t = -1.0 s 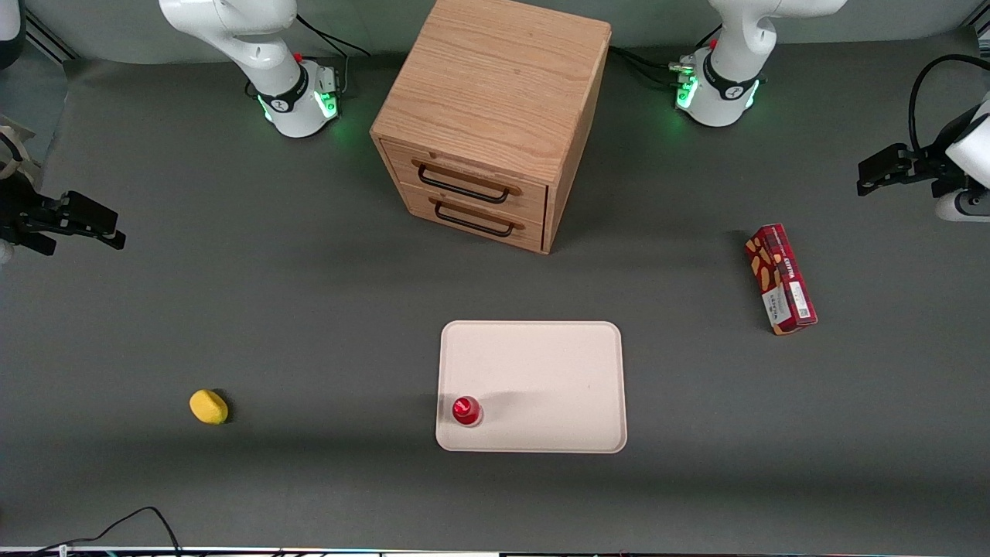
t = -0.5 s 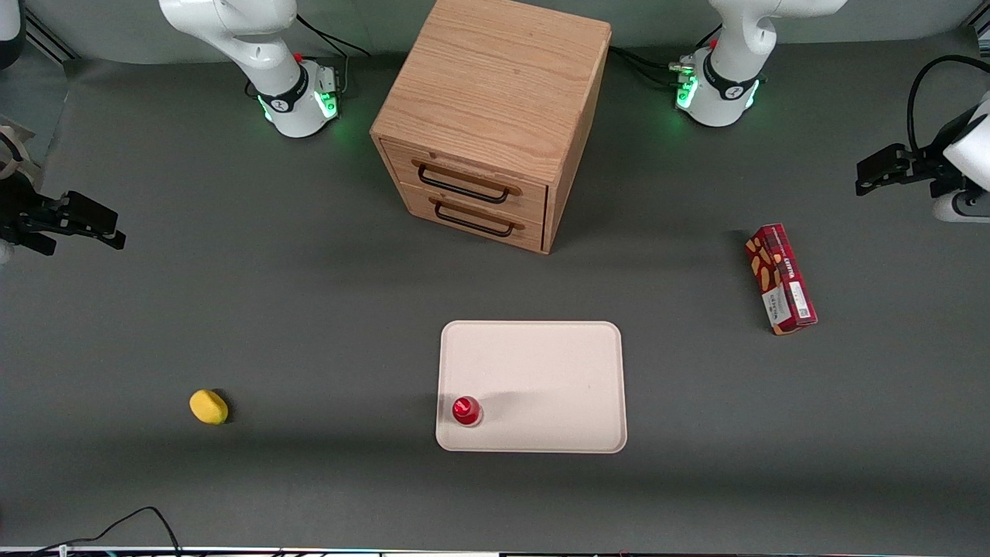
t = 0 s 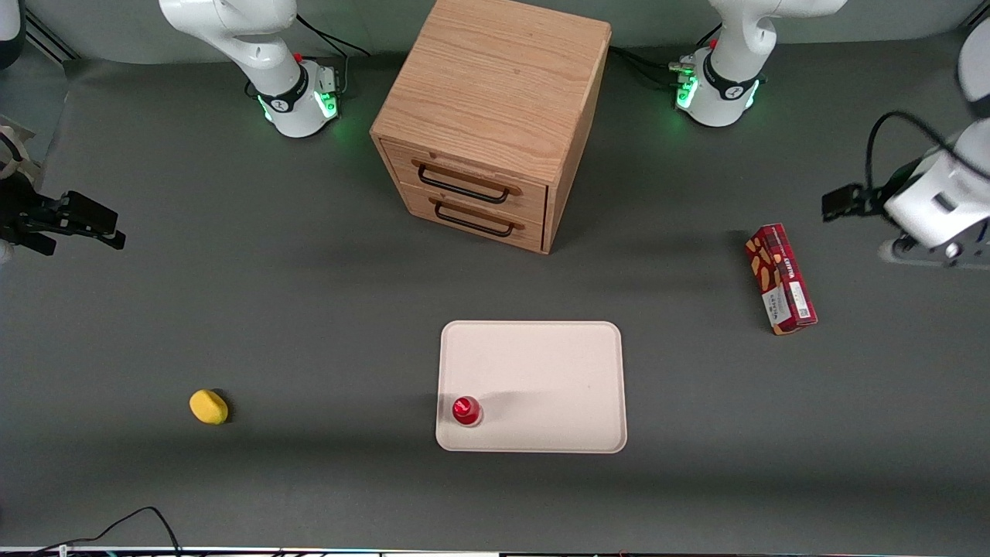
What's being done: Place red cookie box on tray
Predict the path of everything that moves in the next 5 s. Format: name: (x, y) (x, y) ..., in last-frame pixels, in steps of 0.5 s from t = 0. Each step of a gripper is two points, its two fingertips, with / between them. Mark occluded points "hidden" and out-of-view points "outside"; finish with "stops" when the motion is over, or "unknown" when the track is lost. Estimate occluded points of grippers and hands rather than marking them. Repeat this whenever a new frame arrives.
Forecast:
red cookie box: (781, 278) (781, 278) (781, 278) (781, 278) (781, 276) (808, 242) (865, 166) (732, 187) (602, 292) (588, 336) (588, 356)
gripper: (827, 217)/(891, 219) (787, 258)/(840, 259) (778, 272)/(824, 270) (768, 288)/(809, 282) (777, 290)/(792, 288) (796, 266)/(809, 265) (864, 181)/(882, 181) (728, 201)/(746, 198) (599, 310)/(613, 305) (587, 365)/(600, 361) (587, 368)/(599, 365)

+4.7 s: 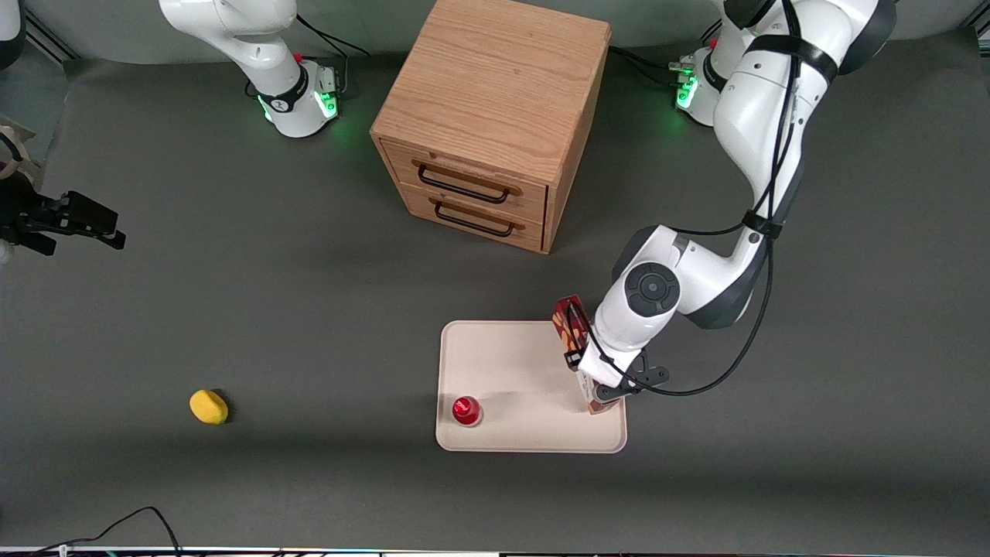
gripper: (586, 367)/(598, 363) (588, 370)/(599, 366) (590, 375)/(602, 371) (594, 381)/(606, 377) (592, 384)/(604, 381) (580, 389)/(616, 377) (577, 375)/(619, 360) (590, 316)/(639, 297) (679, 256)/(742, 250) (821, 211)/(888, 210) (869, 242)/(938, 243)

